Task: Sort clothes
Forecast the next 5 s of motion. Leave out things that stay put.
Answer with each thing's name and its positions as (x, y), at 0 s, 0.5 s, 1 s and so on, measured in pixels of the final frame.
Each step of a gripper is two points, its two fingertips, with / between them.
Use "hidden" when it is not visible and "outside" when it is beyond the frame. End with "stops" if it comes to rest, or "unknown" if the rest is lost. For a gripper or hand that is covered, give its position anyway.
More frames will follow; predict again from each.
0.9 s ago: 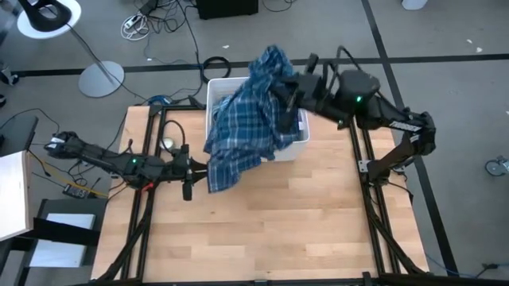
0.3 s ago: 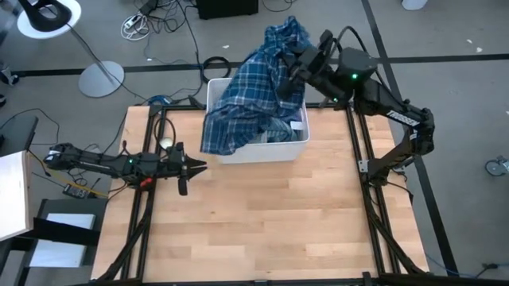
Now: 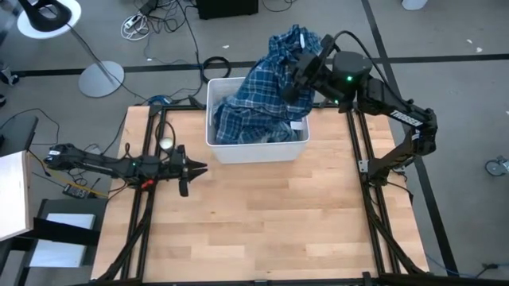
blue plaid shirt: (265, 91) (265, 97) (258, 106) (256, 110) (255, 114) (255, 115) (255, 115) stops
robot's right gripper: (283, 53)/(285, 51) (281, 66)/(282, 64) (268, 83)/(269, 81) (259, 93)/(260, 91) (266, 113)/(267, 110) (270, 104)/(274, 95) (279, 106)/(283, 98) (252, 121)/(252, 120) (251, 122)/(253, 119) (267, 106)/(269, 102) (292, 150)/(293, 145)

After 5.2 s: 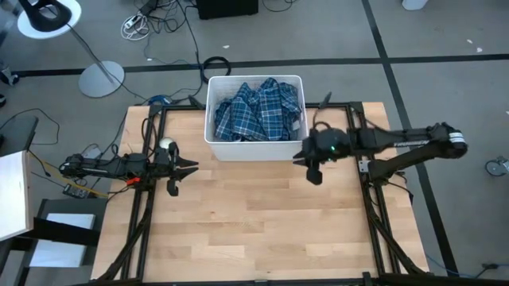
robot's right gripper: (293, 161)/(293, 156) (298, 166)/(299, 162) (304, 168)/(304, 165) (307, 167)/(308, 163) (309, 167)/(310, 163) (312, 166)/(313, 162) (317, 148)/(319, 145) stops

